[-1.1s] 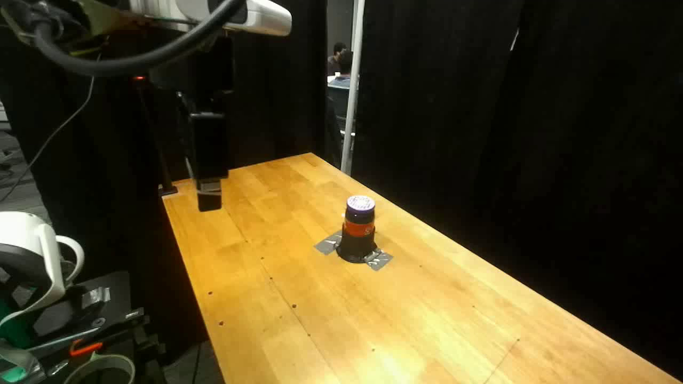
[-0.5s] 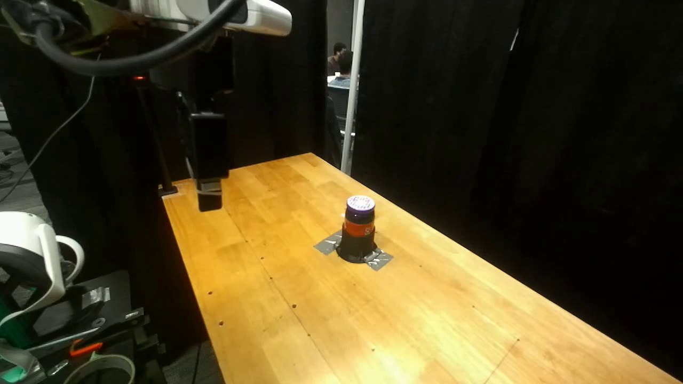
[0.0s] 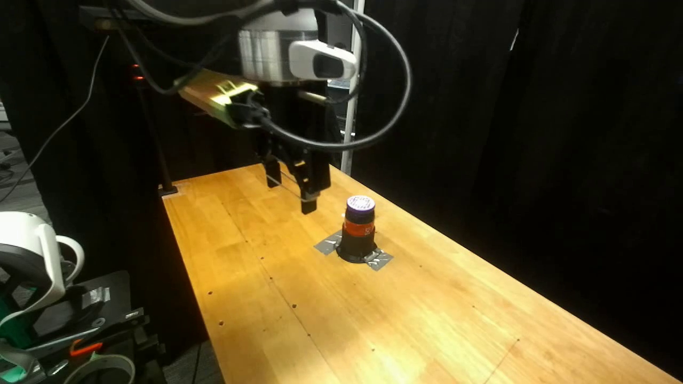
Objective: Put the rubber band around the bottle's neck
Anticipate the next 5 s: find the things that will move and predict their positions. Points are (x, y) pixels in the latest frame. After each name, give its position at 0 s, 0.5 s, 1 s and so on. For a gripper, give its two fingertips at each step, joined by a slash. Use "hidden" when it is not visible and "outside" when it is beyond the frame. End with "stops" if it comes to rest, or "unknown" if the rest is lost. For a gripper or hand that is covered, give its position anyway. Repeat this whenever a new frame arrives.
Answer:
rubber band: (290, 187) (333, 184) (350, 189) (361, 196) (363, 203) (358, 208) (350, 211) (341, 212) stops
gripper: (307, 211)/(274, 187) (352, 201)/(319, 183) (375, 202)/(343, 187) (382, 207)/(351, 194) (379, 216)/(349, 202) (373, 221)/(343, 206) (364, 226)/(332, 211) (344, 232)/(314, 216) (344, 223)/(315, 213) (347, 223)/(324, 215) (332, 218)/(326, 215)

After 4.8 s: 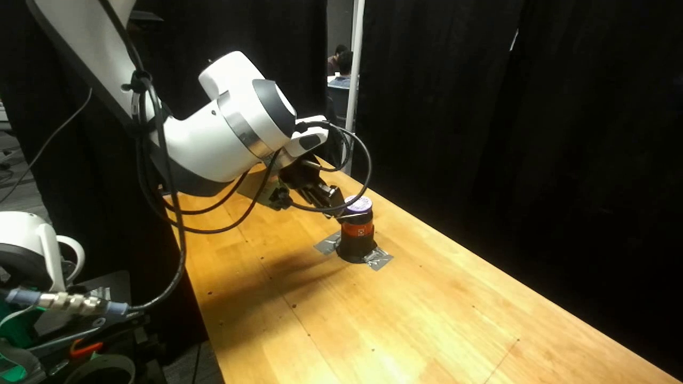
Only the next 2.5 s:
rubber band: (344, 211) (343, 211) (341, 211) (342, 213) (352, 213) (361, 213)
gripper: (342, 219)/(329, 215) (322, 214)/(320, 213) (313, 212)/(311, 211) (306, 217)/(304, 216) (299, 219)/(298, 217) (303, 222)/(289, 217)

